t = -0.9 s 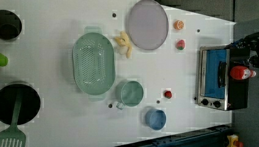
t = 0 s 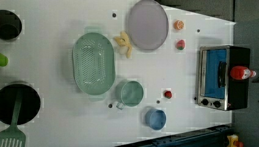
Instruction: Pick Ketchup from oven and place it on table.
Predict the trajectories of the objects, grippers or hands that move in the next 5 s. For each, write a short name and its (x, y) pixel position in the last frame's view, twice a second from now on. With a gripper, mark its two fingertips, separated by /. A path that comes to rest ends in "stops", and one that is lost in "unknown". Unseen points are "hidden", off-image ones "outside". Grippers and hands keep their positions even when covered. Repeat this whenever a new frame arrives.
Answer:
red ketchup bottle: (242, 73) (242, 73) (242, 73) (243, 75) (241, 71) (251, 69) hidden (198, 71) (182, 80) (166, 81) (167, 80)
black robot gripper: outside outside (249, 62)/(248, 85) (247, 67)/(246, 85) (244, 65)/(244, 78) (252, 62)/(253, 76) outside (194, 63)/(206, 75) (180, 72)/(188, 83) (166, 71)/(176, 82) (183, 60)/(194, 75)

